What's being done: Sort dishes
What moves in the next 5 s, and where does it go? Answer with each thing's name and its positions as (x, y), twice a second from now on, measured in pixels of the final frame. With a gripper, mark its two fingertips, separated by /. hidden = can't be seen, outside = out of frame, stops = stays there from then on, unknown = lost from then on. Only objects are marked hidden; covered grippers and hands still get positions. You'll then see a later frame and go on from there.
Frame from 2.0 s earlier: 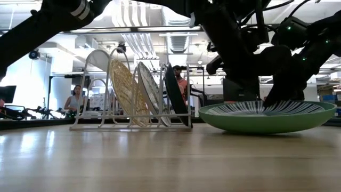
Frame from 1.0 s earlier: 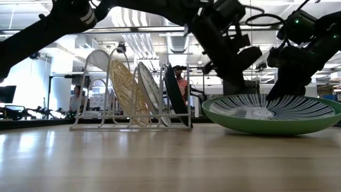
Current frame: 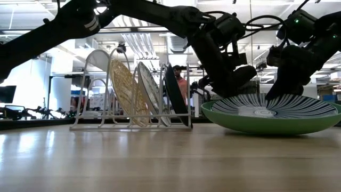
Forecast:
black and white striped plate: (274, 108) (274, 107) (274, 106) (272, 105) (272, 105) (272, 105) (269, 102) (264, 97) (261, 93) (261, 88) (261, 81)
large green plate: (274, 116) (274, 115) (275, 115) (274, 115) (274, 115) (274, 115) (273, 115) (270, 118) (268, 121) (266, 121) (264, 121)
robot's left gripper: (238, 107)/(238, 107) (241, 101)/(241, 101) (241, 97)/(241, 97) (238, 89)/(240, 89) (235, 75)/(239, 70) (225, 86)/(231, 82) (222, 98)/(227, 94) (233, 92)/(238, 86) (235, 90)/(236, 89) (237, 84)/(238, 83) (235, 72)/(236, 72)
robot's right gripper: (268, 101)/(268, 101) (266, 99)/(266, 99) (265, 98)/(265, 98) (265, 96)/(265, 96) (265, 96)/(265, 96) (264, 95)/(264, 95) (262, 91)/(262, 91) (259, 83)/(259, 83) (258, 77)/(258, 77) (258, 74)/(258, 75) (254, 57)/(254, 64)

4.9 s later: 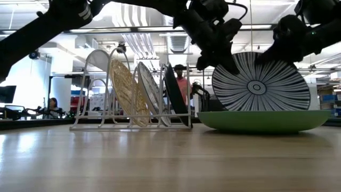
black and white striped plate: (261, 85) (263, 64) (249, 41) (218, 19) (184, 8) (162, 7) (148, 11) (134, 16) (123, 31) (119, 42) (119, 44)
robot's left gripper: (237, 73)/(237, 73) (234, 55)/(234, 55) (230, 23)/(230, 23) outside outside outside outside outside (111, 18)/(111, 18) (110, 29)/(110, 29) (110, 30)/(110, 30)
robot's right gripper: (255, 63)/(255, 69) (258, 28)/(258, 38) (264, 19)/(265, 28) (265, 27)/(266, 34) (263, 31)/(265, 39) (261, 36)/(263, 43) (259, 38)/(261, 45) (259, 38)/(261, 44) (259, 41)/(261, 48) (259, 43)/(261, 50) (259, 44)/(261, 51)

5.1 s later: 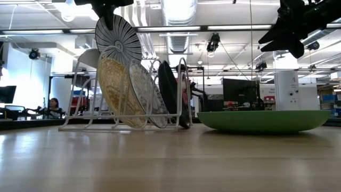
large green plate: (264, 121) (264, 121) (264, 121) (264, 121) (264, 121) (264, 121) (264, 121) (264, 121) (264, 121) (271, 121) (273, 121)
white wire dish rack: (128, 94) (128, 94) (128, 94) (128, 94) (128, 94) (128, 91) (129, 84) (135, 86) (141, 89) stops
yellow patterned plate: (123, 93) (122, 93) (122, 93) (122, 93) (122, 93) (124, 93) (128, 93) (131, 94) (135, 94) stops
grey floral plate: (149, 94) (148, 94) (148, 94) (148, 94) (148, 94) (150, 94) (152, 95) (156, 95) (161, 95) stops
black plate: (174, 95) (174, 94) (174, 94) (174, 94) (174, 94) (175, 95) (176, 95) (182, 95) (188, 94) stops
robot's left gripper: (110, 29)/(110, 29) (110, 34)/(110, 34) (111, 32)/(111, 32) (111, 32)/(111, 32) (111, 31)/(111, 31) (111, 30)/(112, 30) (112, 30)/(112, 30) (115, 35)/(115, 35) (117, 35)/(117, 35) (117, 33)/(117, 33) (116, 31)/(117, 31)
robot's right gripper: (259, 44)/(261, 51) (246, 44)/(246, 51) (212, 53)/(213, 60) (196, 61)/(196, 61) (183, 69)/(184, 68) (184, 69)/(184, 69) (184, 68)/(184, 68) (183, 68)/(183, 68) (183, 70)/(183, 68) (183, 68)/(183, 64) (195, 65)/(195, 60)

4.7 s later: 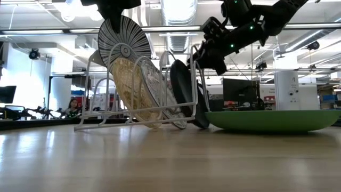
black and white striped plate: (125, 46) (124, 45) (124, 44) (123, 42) (124, 39) (123, 39) (122, 39) (123, 42) (124, 45) (122, 49) (117, 62)
large green plate: (273, 121) (273, 121) (273, 121) (273, 121) (273, 121) (273, 121) (273, 121) (276, 121) (278, 121) (283, 121) (285, 121)
grey floral plate: (163, 94) (163, 94) (163, 94) (164, 94) (163, 93) (163, 93) (163, 94) (165, 95) (167, 95) (169, 96) (170, 96)
robot's left gripper: (117, 32)/(117, 32) (116, 31)/(117, 31) (116, 31)/(117, 31) (116, 26)/(117, 26) (118, 23)/(118, 23) (118, 23)/(118, 23) (117, 22)/(117, 22) (116, 23)/(116, 23) (119, 28)/(120, 28) (118, 29)/(119, 29) (113, 41)/(115, 41)
robot's right gripper: (187, 67)/(187, 62) (199, 67)/(198, 63) (194, 74)/(194, 72) (194, 73)/(194, 73) (191, 77)/(191, 77) stops

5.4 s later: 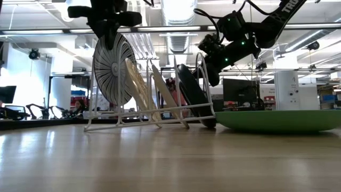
black and white striped plate: (115, 69) (117, 74) (119, 79) (119, 83) (117, 87) (118, 88) (121, 89) (122, 89) (121, 89) (120, 89) (118, 89)
large green plate: (285, 121) (288, 121) (289, 121) (290, 121) (292, 121) (293, 121) stops
robot's left gripper: (109, 49)/(110, 49) (110, 55)/(112, 55) (111, 59)/(113, 60) (111, 67)/(113, 68) (112, 67)/(114, 68) (114, 61)/(121, 63) (114, 59)/(121, 60) (116, 54)/(122, 55) (116, 46)/(123, 47) (127, 28)/(133, 28) (133, 12)/(140, 11)

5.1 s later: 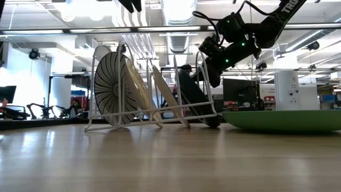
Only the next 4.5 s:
robot's left gripper: (133, 12)/(139, 11) (120, 14)/(126, 14) (107, 18)/(113, 17) (99, 25)/(105, 25) (96, 37)/(103, 36) (95, 36)/(102, 36) (99, 32)/(111, 32) (102, 39)/(114, 41) (98, 45)/(109, 47) (98, 51)/(105, 53)
robot's right gripper: (190, 80)/(190, 79) (194, 87)/(194, 85) (207, 93)/(208, 90) (219, 69)/(221, 70) (224, 62)/(225, 66) (224, 60)/(226, 67) (225, 68)/(227, 75) stops

